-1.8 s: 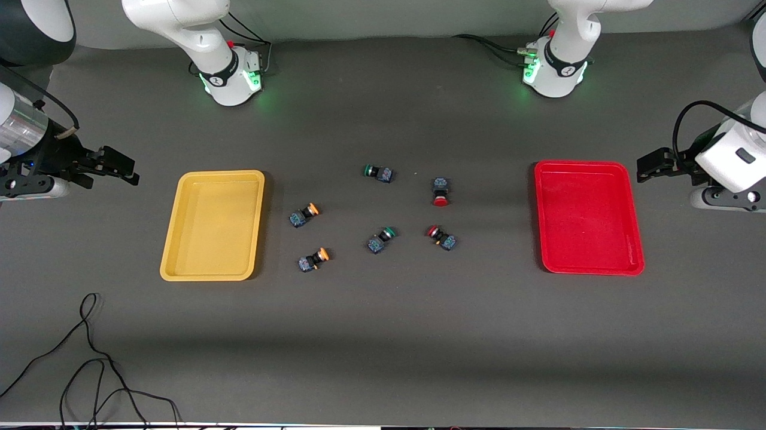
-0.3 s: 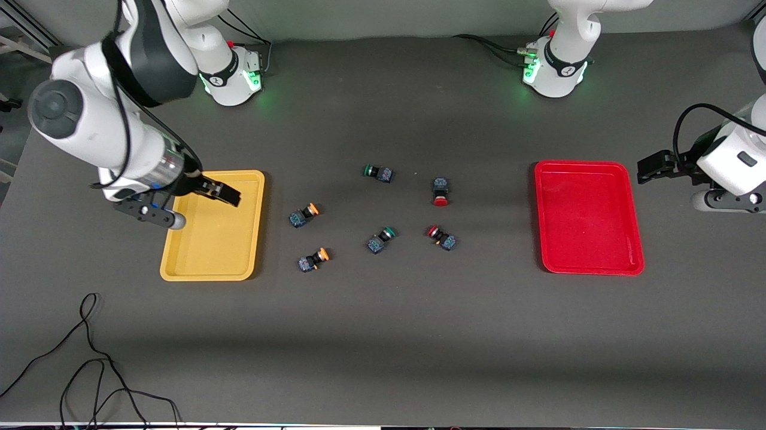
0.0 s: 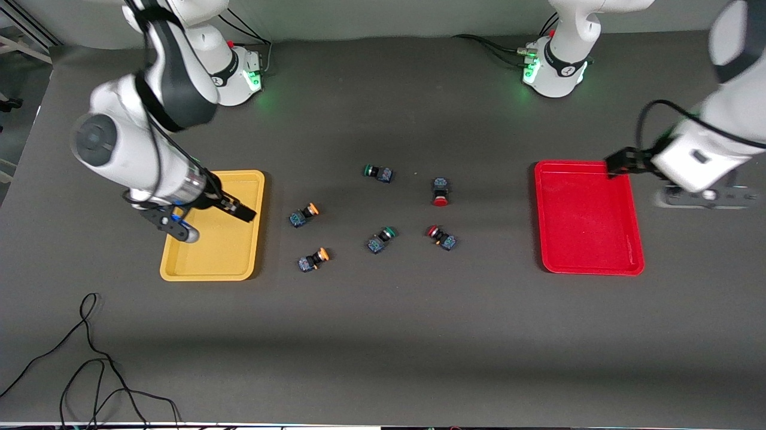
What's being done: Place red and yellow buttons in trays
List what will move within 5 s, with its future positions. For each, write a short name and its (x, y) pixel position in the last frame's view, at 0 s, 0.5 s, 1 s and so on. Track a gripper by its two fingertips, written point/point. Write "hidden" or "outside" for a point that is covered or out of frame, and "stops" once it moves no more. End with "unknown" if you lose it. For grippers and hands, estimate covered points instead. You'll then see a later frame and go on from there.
yellow button: (304, 215) (304, 215) (304, 215) (304, 215) (300, 214) (251, 208) (208, 202) hidden hidden hidden hidden
red button: (440, 191) (440, 191) (440, 191) hidden hidden hidden hidden hidden (572, 220) hidden hidden
robot's left gripper: (608, 175)/(656, 175) (491, 156)/(535, 154) (436, 159)/(474, 159) (428, 182)/(460, 182) (430, 190)/(458, 190) (432, 190)/(445, 189) (436, 198)/(450, 196) (524, 203)/(539, 199) (579, 215)/(593, 213) (562, 221)/(578, 219) (565, 223)/(601, 219)
robot's right gripper: (226, 199)/(254, 217) (275, 200)/(298, 220) (285, 206)/(306, 226) (288, 211)/(307, 230) (296, 217)/(305, 225) (266, 205)/(276, 213) (205, 204)/(215, 210) (202, 202)/(223, 215) (248, 221)/(275, 235) (299, 251)/(321, 270) (302, 252)/(323, 271)

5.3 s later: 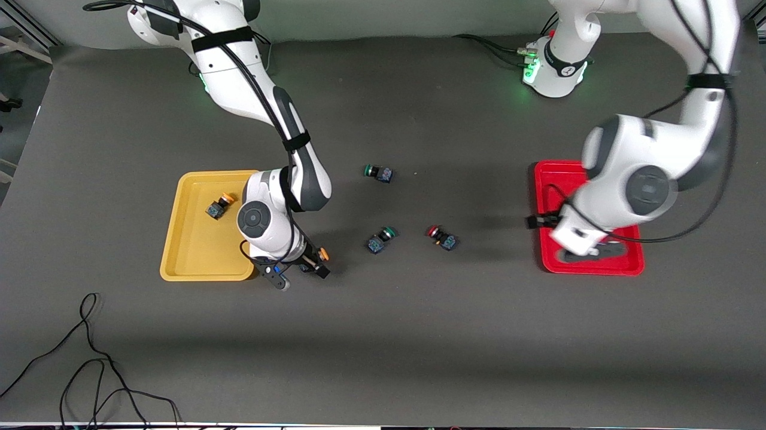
yellow button: (314, 259) (314, 259) (311, 259) (265, 254) (229, 240) stops
red button: (442, 238) (442, 238) (442, 238) (442, 238) (445, 237) (505, 231) (580, 224) (620, 220) (607, 221) stops
robot's left gripper: (536, 225)/(572, 219) (468, 230)/(500, 216) (444, 254)/(466, 231) (438, 251)/(459, 231) (444, 246)/(453, 237) (474, 230)/(489, 225) (591, 220)/(608, 219) (610, 227)/(625, 227) (597, 225)/(620, 227) (627, 222)/(666, 223) (652, 189)/(699, 190)
robot's right gripper: (303, 252)/(324, 272) (305, 258)/(322, 272) (308, 262)/(319, 271) (270, 260)/(283, 267) (219, 241)/(232, 247) (221, 236)/(234, 241) (217, 235)/(242, 244) (215, 238)/(242, 246) (180, 219)/(215, 225) (133, 187)/(173, 188) (113, 183)/(152, 185)

